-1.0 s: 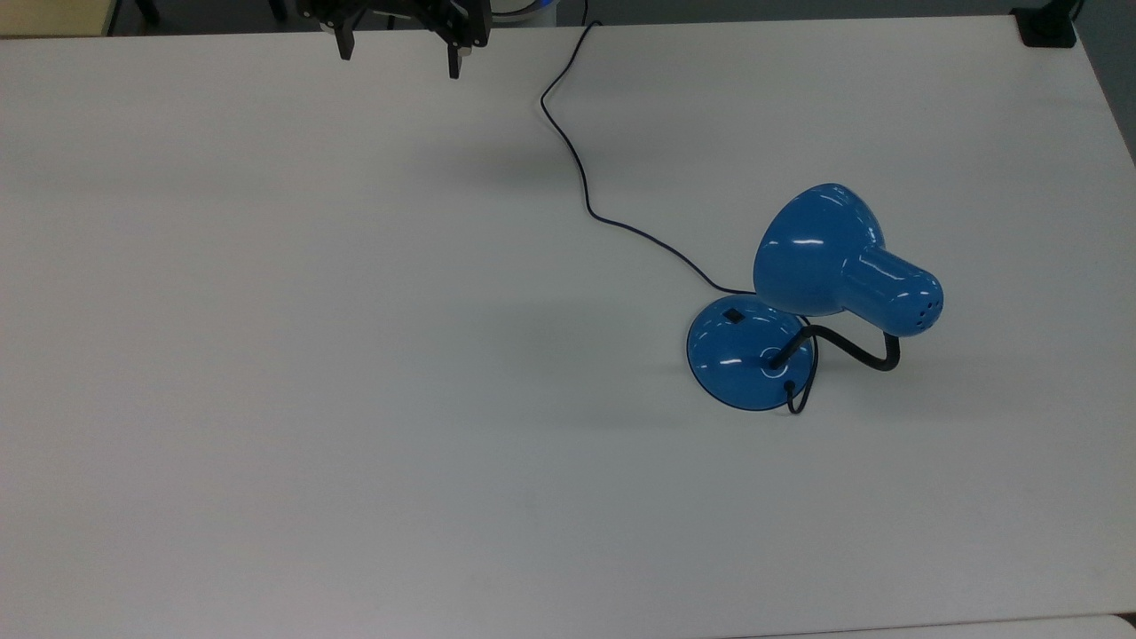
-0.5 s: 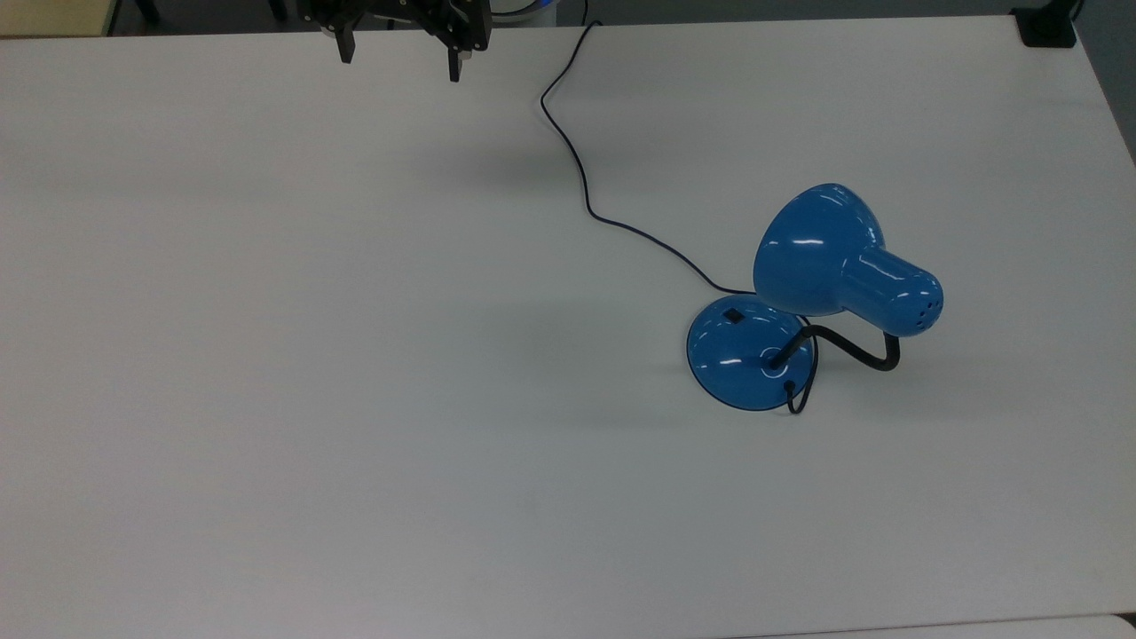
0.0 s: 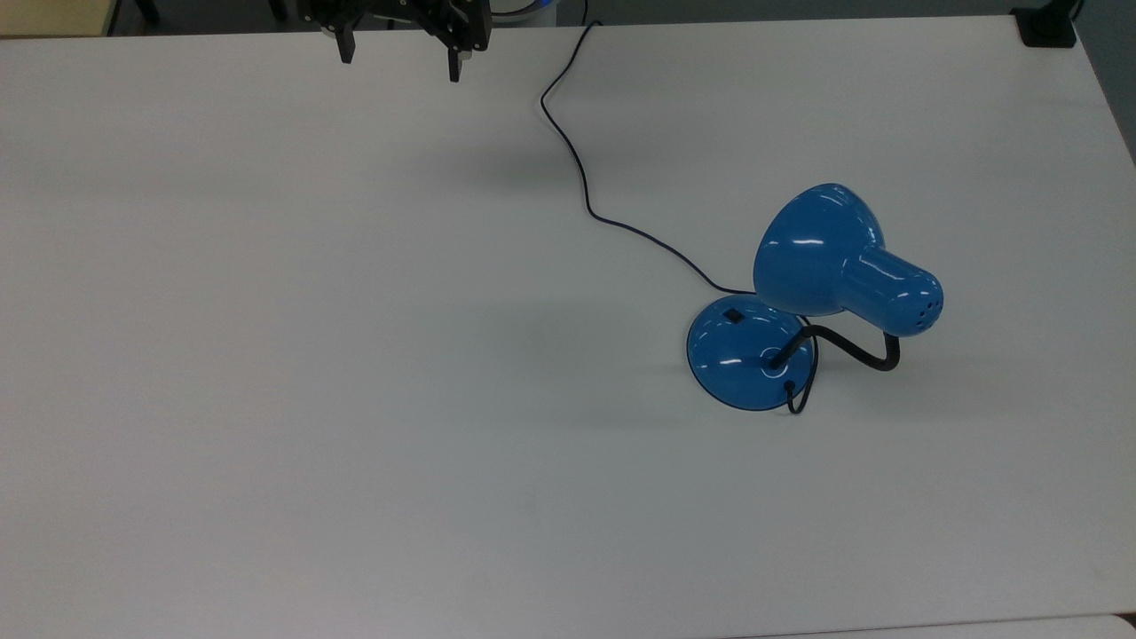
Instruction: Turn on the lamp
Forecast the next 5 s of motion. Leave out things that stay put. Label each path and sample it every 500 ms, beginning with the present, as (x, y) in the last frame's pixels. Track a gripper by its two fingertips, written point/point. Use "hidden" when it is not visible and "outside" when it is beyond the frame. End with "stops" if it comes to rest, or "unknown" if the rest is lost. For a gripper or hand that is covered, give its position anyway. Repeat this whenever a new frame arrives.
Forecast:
gripper: (356, 55)/(451, 72) (382, 71)/(427, 76) (411, 83)/(411, 83) (532, 184)/(533, 184) (620, 240)/(621, 240) (699, 282)/(700, 282) (730, 310)/(730, 310) (735, 320)/(736, 320) (741, 330)/(742, 329) stops

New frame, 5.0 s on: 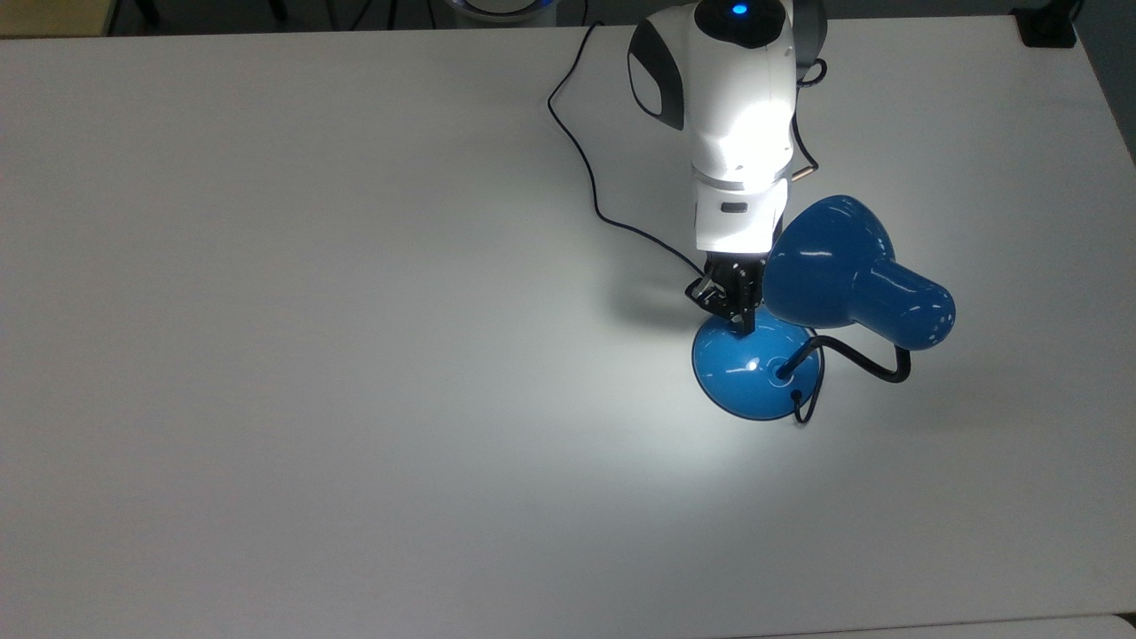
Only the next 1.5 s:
gripper: (744, 333)/(745, 332) (624, 287)/(625, 287) (465, 165)/(465, 165) (417, 118)/(418, 118)

